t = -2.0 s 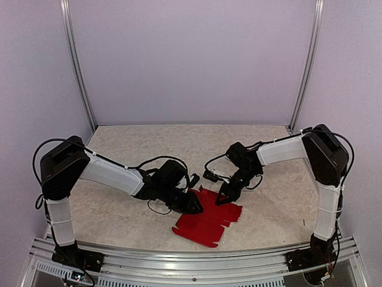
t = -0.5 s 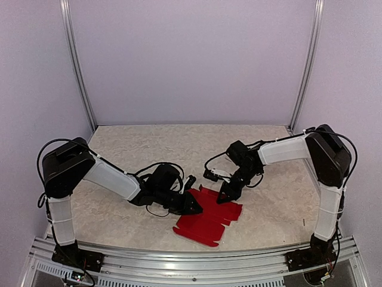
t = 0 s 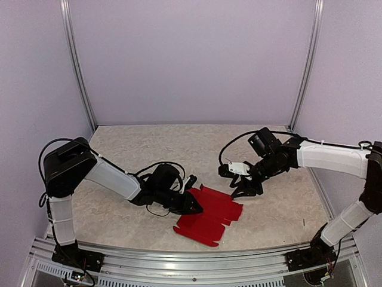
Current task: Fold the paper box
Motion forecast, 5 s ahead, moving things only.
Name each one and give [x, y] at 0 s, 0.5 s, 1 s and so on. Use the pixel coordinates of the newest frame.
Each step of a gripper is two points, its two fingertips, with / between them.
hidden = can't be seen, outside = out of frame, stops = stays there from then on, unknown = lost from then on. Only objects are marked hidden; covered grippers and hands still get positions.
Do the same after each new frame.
robot's right gripper: [232, 197]/[231, 187] [230, 219]/[224, 208] [231, 224]/[224, 215] [227, 224]/[221, 215] [222, 219]/[216, 210] [217, 218]/[212, 209] [214, 218]/[210, 209] stops

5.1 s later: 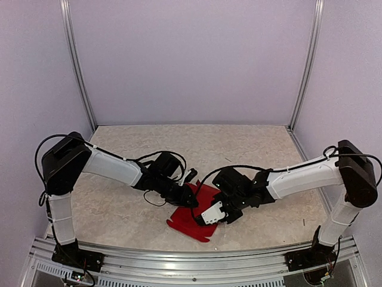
red paper box: [201, 211] [200, 210] [201, 210] [203, 210] [210, 213] [213, 214] [210, 212] [209, 209] [207, 206] [204, 202] [202, 200]
robot's left gripper: [194, 204]/[197, 204] [170, 156]/[181, 157] [171, 186]/[182, 187] [181, 190]/[185, 190] [188, 191]/[188, 191] [193, 188]/[193, 188] [188, 188]/[188, 188] [186, 185]/[186, 185] [166, 190]/[175, 193] [153, 192]/[162, 193] [153, 190]/[162, 190]
robot's right gripper: [216, 216]/[212, 208] [235, 176]/[237, 155] [234, 182]/[236, 164] [232, 186]/[235, 170] [221, 178]/[224, 167] [225, 190]/[226, 185] [227, 191]/[228, 188] [228, 190]/[228, 190] [224, 182]/[224, 181] [215, 176]/[215, 175] [210, 179]/[210, 178]

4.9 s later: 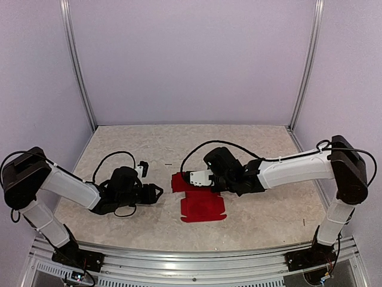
red paper box: [201, 197] [205, 209] [211, 213] [214, 220] [217, 222] [218, 222] [219, 222] [218, 221] [216, 218] [214, 211] [215, 212]
robot's left gripper: [153, 190]/[162, 190] [157, 192]/[165, 193] [174, 200]/[180, 204] [175, 207]/[181, 213] [182, 216]/[188, 224] [189, 211]/[195, 220] [195, 214]/[200, 223] [198, 208]/[204, 215] [197, 205]/[201, 209] [194, 201]/[198, 205] [194, 201]/[198, 204]
robot's right gripper: [210, 173]/[210, 172] [212, 185]/[212, 185] [216, 192]/[216, 191] [220, 201]/[220, 201] [221, 203]/[221, 202] [221, 203]/[221, 203] [222, 203]/[222, 203] [222, 203]/[222, 203] [221, 204]/[221, 202] [221, 213]/[219, 201] [217, 189]/[217, 174]

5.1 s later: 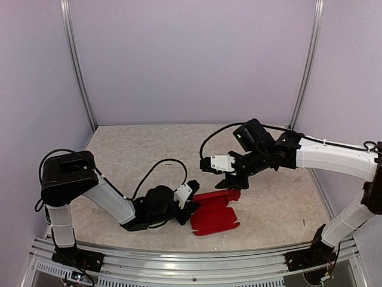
red paper box: [215, 212] [216, 213] [216, 215] [215, 216] [206, 219] [202, 220] [206, 216] [208, 213] stops
robot's left gripper: [196, 201]/[199, 205] [199, 202]/[202, 206] [198, 202]/[201, 206] [199, 203]/[202, 207] [192, 202]/[196, 206] [190, 203]/[192, 205] [196, 198]/[198, 200] [198, 195]/[200, 196] [196, 196]/[200, 199] [190, 197]/[194, 201] [194, 194]/[197, 196]
robot's right gripper: [217, 187]/[216, 173] [216, 202]/[215, 193] [215, 197]/[215, 191] [216, 200]/[217, 193] [220, 202]/[220, 197] [221, 210]/[221, 205] [221, 210]/[220, 205] [215, 200]/[216, 196] stops

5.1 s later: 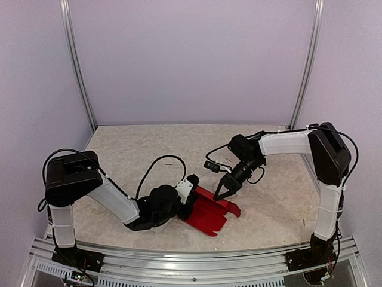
red paper box: [207, 210] [206, 210] [205, 209] [205, 210] [205, 209] [205, 209] [207, 208] [209, 206] [209, 203] [211, 202] [213, 203]
robot's left gripper: [194, 193]/[198, 196] [196, 192]/[198, 194] [200, 189]/[201, 190] [198, 192]/[201, 194] [197, 191]/[201, 194] [199, 187]/[202, 189] [201, 188]/[202, 189] [200, 187]/[201, 188] [198, 185]/[199, 185] [192, 183]/[201, 188] [206, 185]/[216, 196]
robot's right gripper: [215, 199]/[216, 198] [214, 200]/[216, 199] [215, 200]/[216, 199] [217, 193]/[218, 194] [219, 191]/[220, 190] [210, 187]/[212, 186] [206, 186]/[208, 185] [205, 187]/[207, 186] [204, 185]/[206, 185] [227, 169]/[230, 169] [246, 183]/[249, 180]

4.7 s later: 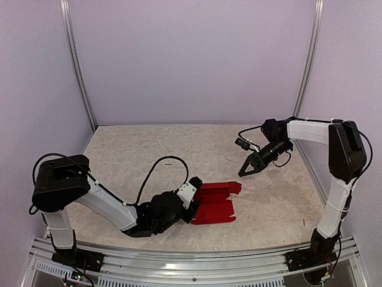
red paper box: [213, 203] [213, 203] [217, 211] [217, 212] [216, 214] [215, 217] [213, 218] [213, 216] [213, 212] [213, 206] [214, 204]
robot's left gripper: [192, 191]/[202, 199] [216, 150]/[226, 159] [216, 189]/[220, 197] [220, 191]/[223, 196] [220, 195]/[223, 199] [216, 198]/[219, 202] [214, 198]/[218, 202] [214, 197]/[217, 201] [212, 194]/[215, 197] [209, 187]/[213, 188] [210, 187]/[214, 187]
robot's right gripper: [239, 175]/[242, 174] [248, 181]/[251, 177] [249, 186]/[252, 181] [239, 188]/[240, 184] [236, 195]/[236, 190] [238, 201]/[237, 195] [232, 205]/[231, 199] [226, 204]/[226, 197] [219, 199]/[220, 193] [216, 188]/[218, 185] [217, 189]/[219, 185]

